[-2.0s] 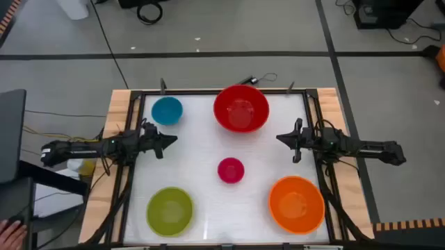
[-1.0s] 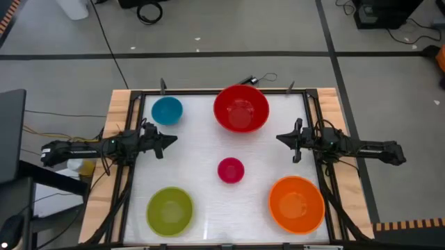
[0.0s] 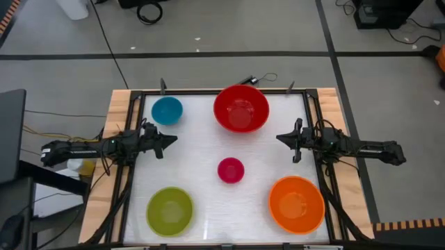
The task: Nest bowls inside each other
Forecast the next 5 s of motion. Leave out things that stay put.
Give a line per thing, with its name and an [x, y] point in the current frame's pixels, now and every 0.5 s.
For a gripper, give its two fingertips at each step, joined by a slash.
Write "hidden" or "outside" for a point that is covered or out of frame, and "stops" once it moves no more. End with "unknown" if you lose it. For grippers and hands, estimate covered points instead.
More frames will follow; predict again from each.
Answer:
orange bowl: [296, 205] [296, 205] [296, 205] [296, 205] [296, 205] [287, 193] [263, 163] [244, 136] [242, 117] [243, 106] [241, 110]
robot's left gripper: [177, 138]/[177, 139] [175, 130]/[175, 131] [172, 123]/[173, 124] [173, 125]/[174, 127] [174, 128]/[175, 129] [173, 128]/[174, 129] [173, 127]/[174, 128] [173, 127]/[174, 128] [173, 127]/[174, 128] [174, 129]/[174, 130] [175, 131]/[175, 132]
robot's right gripper: [276, 137]/[276, 136] [279, 131]/[279, 130] [318, 98]/[318, 97] [270, 140]/[270, 139] [288, 168]/[288, 162] [295, 181]/[294, 173] [284, 174]/[283, 173] [255, 97]/[256, 96] [254, 85]/[255, 84] [252, 91]/[256, 88] [250, 104]/[253, 100]

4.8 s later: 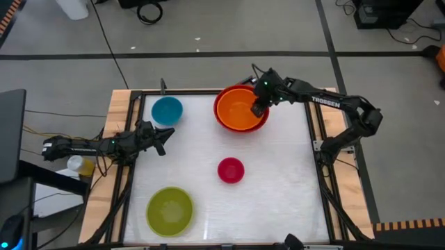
green bowl: [170, 211] [170, 211] [170, 211] [170, 211] [171, 208] [186, 194] [199, 180] [206, 166] [219, 142] [232, 119] [238, 111]
small pink bowl: [231, 170] [231, 170] [231, 170] [231, 170] [231, 170] [231, 170] [232, 170] [236, 168] [245, 166] [254, 164] [258, 163]
robot's left gripper: [174, 130]/[175, 131] [177, 140]/[177, 141] [192, 165]/[191, 168] [178, 180]/[177, 191] [169, 183]/[169, 188] [188, 167]/[188, 168] [199, 157]/[199, 158] [200, 151]/[200, 152] [189, 146]/[191, 154] [180, 140]/[183, 149] [178, 131]/[182, 140]
robot's right gripper: [253, 105]/[256, 101] [245, 116]/[247, 112] [238, 144]/[239, 139] [236, 158]/[237, 153] [230, 162]/[230, 157] [217, 178]/[215, 171] [204, 166]/[206, 152] [209, 155]/[210, 148] [218, 126]/[218, 125] [246, 88]/[246, 88] [246, 102]/[249, 100]

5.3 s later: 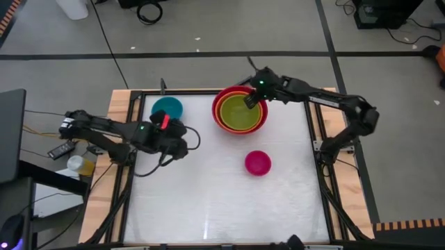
red bowl: [240, 110] [240, 110] [240, 110] [240, 110] [240, 110] [240, 110] [242, 108] [246, 106] [250, 103] [242, 107] [234, 110]
orange bowl: [239, 112] [239, 112] [239, 112] [239, 112] [239, 112] [239, 112] [241, 110] [245, 108] [249, 105] [241, 109] [234, 112]
green bowl: [240, 112] [240, 112] [240, 112] [240, 112] [240, 112] [240, 112] [242, 111] [245, 108] [249, 106] [239, 110] [234, 112]
blue bowl: [167, 110] [167, 110] [175, 115] [184, 119] [191, 127] [193, 130] [205, 122] [225, 110] [245, 99] [236, 112] [237, 110]
robot's left gripper: [177, 124]/[182, 132] [170, 118]/[174, 125] [170, 121]/[173, 126] [177, 128]/[177, 128] [191, 143]/[191, 143] [190, 140]/[190, 140] [193, 140]/[193, 141] [198, 131]/[200, 139] [199, 132]/[202, 142] [198, 130]/[201, 140] [196, 129]/[199, 139]
robot's right gripper: [249, 94]/[255, 90] [255, 114]/[260, 108] [252, 120]/[256, 114] [243, 122]/[248, 116] [218, 126]/[222, 120] [206, 122]/[210, 115] [206, 121]/[208, 119] [223, 98]/[223, 97] [255, 89]/[256, 89] [246, 106]/[246, 105] [245, 102]/[248, 100]

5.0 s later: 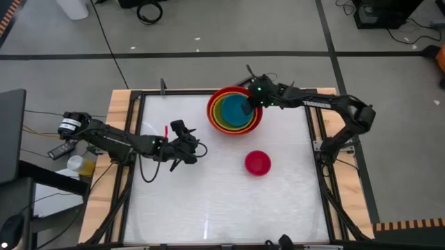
blue bowl: [237, 110] [237, 111] [238, 112] [227, 117] stops
small pink bowl: [258, 163] [258, 163] [258, 163] [258, 163] [258, 163] [258, 163] [255, 166] [245, 162] [226, 115] stops
robot's right gripper: [245, 102]/[248, 100] [265, 126]/[269, 122] [256, 102]/[261, 98] [244, 109]/[247, 106] [265, 134]/[268, 130] [260, 156]/[262, 151] [259, 160]/[261, 155] [239, 153]/[239, 152] [231, 105]/[232, 104] [231, 106]/[235, 103] [240, 110]/[244, 105]

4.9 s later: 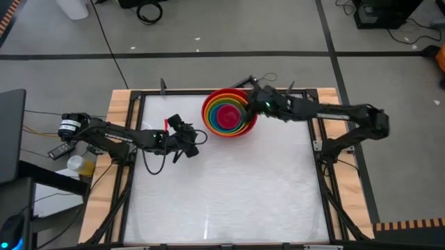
robot's left gripper: [193, 124]/[197, 133] [196, 124]/[201, 133] [194, 125]/[199, 134] [207, 144]/[208, 156] [189, 147]/[189, 153] [172, 138]/[172, 141] [169, 139]/[169, 141] [170, 139]/[170, 140] [172, 140]/[172, 141] stops
robot's right gripper: [239, 104]/[244, 99] [241, 105]/[241, 104] [239, 102]/[239, 102] [249, 141]/[249, 141] [265, 150]/[265, 150] [274, 147]/[274, 147] [272, 145]/[272, 145] [273, 138]/[273, 138] stops

